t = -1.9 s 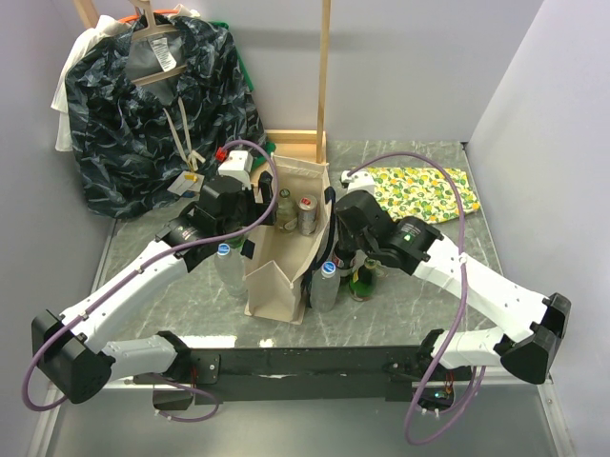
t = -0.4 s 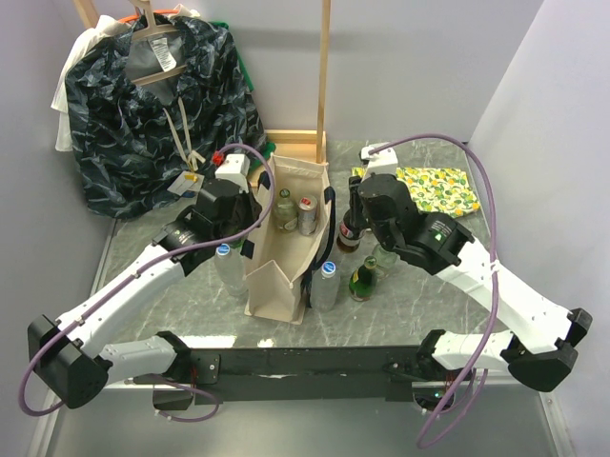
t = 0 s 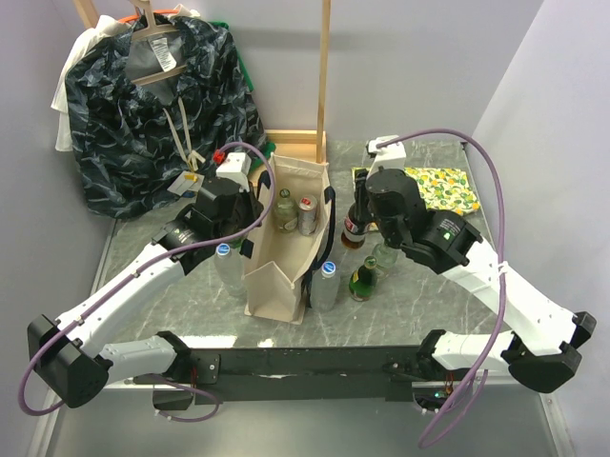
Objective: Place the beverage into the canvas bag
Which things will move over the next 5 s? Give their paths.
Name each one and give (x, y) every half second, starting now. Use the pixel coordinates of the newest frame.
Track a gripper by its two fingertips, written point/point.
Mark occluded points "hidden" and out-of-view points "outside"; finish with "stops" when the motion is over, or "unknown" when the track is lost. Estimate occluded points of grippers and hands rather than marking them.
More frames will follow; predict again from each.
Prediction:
cola bottle with red cap: (356, 223) (361, 213) (360, 194) (350, 181) (330, 183) (311, 185) (299, 199) (287, 209) (277, 214) (277, 218) (276, 220)
robot's right gripper: (358, 192)/(369, 190) (364, 180)/(376, 178) (368, 160)/(380, 159) (352, 137)/(365, 134) (328, 133)/(340, 129) (304, 138)/(315, 133) (290, 150)/(300, 145) (279, 172)/(289, 167) (267, 176)/(276, 172) (265, 184)/(273, 180) (262, 189)/(271, 184)

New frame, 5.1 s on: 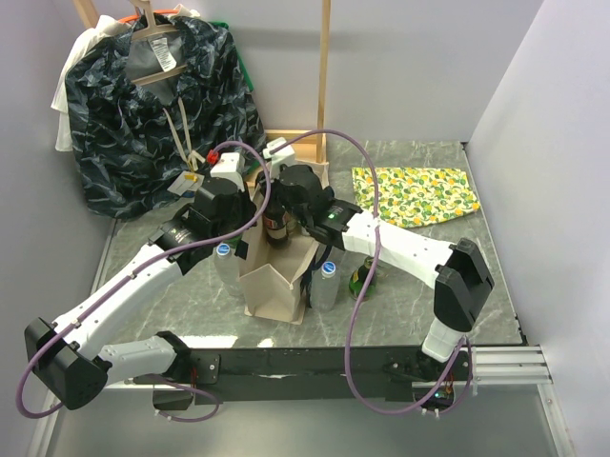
robot's left gripper: (254, 207)/(254, 207) (253, 207)/(253, 207) (253, 207)/(253, 207) (253, 207)/(253, 207) (253, 207)/(253, 207) (251, 207)/(255, 207) (250, 207)/(255, 207) (246, 207)/(259, 207) (233, 204)/(260, 202) (207, 204)/(242, 198) (199, 232)/(233, 225)
robot's right gripper: (262, 189)/(271, 184) (264, 194)/(273, 190) (265, 196)/(274, 192) (265, 196)/(274, 192) (267, 197)/(276, 193) (265, 203)/(280, 197) (264, 204)/(282, 197) (274, 181)/(296, 174) (290, 186)/(316, 179) (303, 202)/(328, 197) (311, 212)/(337, 208)

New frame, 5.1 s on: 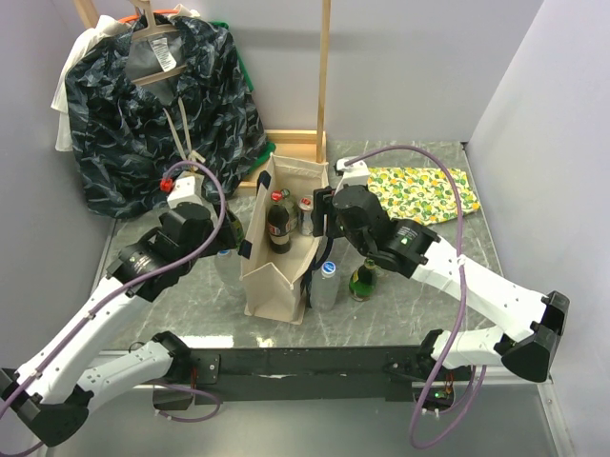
clear water bottle with blue cap: (231, 271) (231, 271) (231, 271) (231, 271) (228, 269) (220, 258) (213, 245) (211, 224) (214, 197) (230, 193) (261, 189)
robot's left gripper: (201, 237)/(234, 230) (209, 252)/(235, 248) (216, 253)/(232, 251) (219, 250)/(232, 249) (216, 251)/(228, 250) (206, 241)/(219, 240) (196, 226)/(210, 225) (190, 201)/(204, 201) (193, 167)/(208, 167) (209, 155)/(223, 158) (243, 148)/(255, 151)
robot's right gripper: (312, 215)/(337, 211) (311, 216)/(335, 211) (307, 217)/(331, 212) (307, 218)/(331, 213) (308, 216)/(333, 212) (315, 219)/(332, 215) (327, 220)/(328, 220) stops

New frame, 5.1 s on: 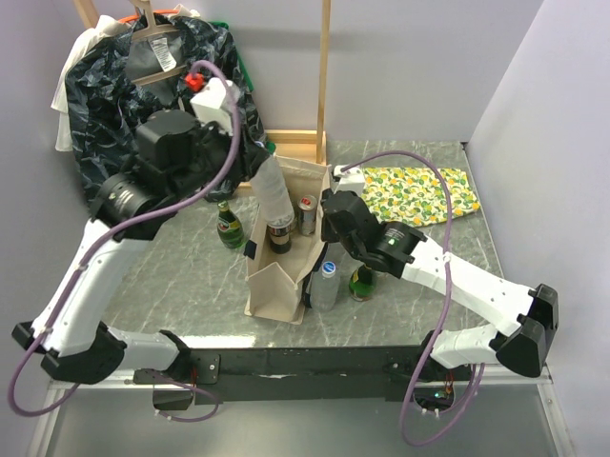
clear water bottle with blue cap: (270, 189) (287, 203) (297, 215) (301, 220) (302, 222) (302, 223) (301, 226) stops
robot's left gripper: (256, 148)/(268, 152) (279, 165)/(290, 169) (290, 180)/(300, 184) (300, 189)/(311, 194) (296, 187)/(307, 191) (296, 189)/(307, 193) (296, 197)/(307, 200) (297, 197)/(307, 201) stops
robot's right gripper: (325, 220)/(325, 220) (324, 219)/(324, 219) (327, 219)/(327, 219) (328, 219)/(328, 219) (329, 219)/(329, 219) (329, 218)/(329, 218) (330, 219)/(330, 219) (327, 222)/(338, 221) (328, 217)/(343, 217) stops

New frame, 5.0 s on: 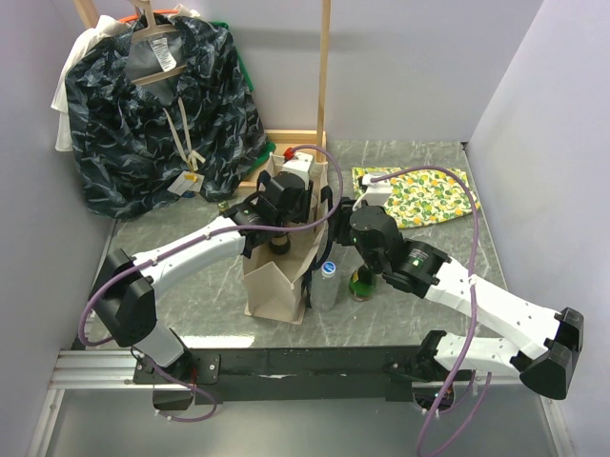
robot's left gripper: (298, 202)/(308, 205) (293, 206)/(310, 210) (292, 205)/(312, 210) (289, 192)/(313, 198) (250, 191)/(284, 195) (233, 212)/(270, 215) (222, 222)/(259, 223) (226, 222)/(263, 223) stops
robot's right gripper: (329, 216)/(344, 216) (329, 216)/(345, 216) (329, 216)/(345, 216) (329, 216)/(346, 216) (338, 218)/(362, 218) (347, 227)/(378, 226) (351, 245)/(382, 244) (353, 257)/(377, 257) (358, 261)/(379, 261) (365, 261)/(375, 262) (365, 262)/(375, 262)

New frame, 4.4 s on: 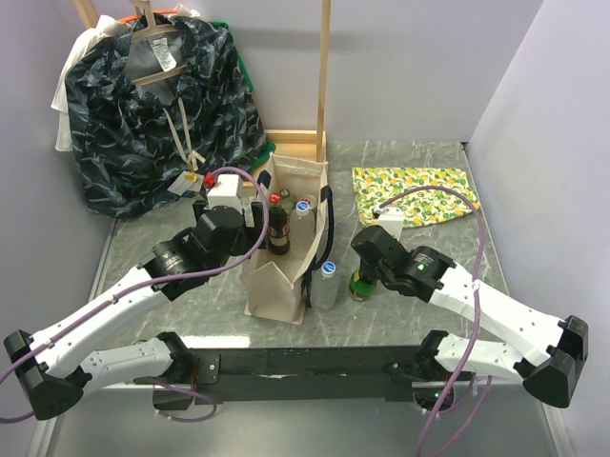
green glass bottle with yellow label: (363, 281) (363, 281) (364, 280) (366, 270) (366, 253) (366, 235) (363, 218) (352, 203) (325, 199) (301, 204) (283, 219)
robot's left gripper: (227, 223)/(263, 224) (226, 223)/(263, 225) (244, 229)/(255, 230) (251, 230)/(251, 230) stops
robot's right gripper: (365, 262)/(375, 262) (365, 262)/(375, 262) (366, 261)/(376, 261) (367, 252)/(378, 252) (369, 235)/(380, 235) (370, 217)/(381, 217) (369, 190)/(381, 189) (355, 166)/(367, 165) (325, 164)/(336, 161) (292, 172)/(303, 168) (272, 196)/(283, 191)

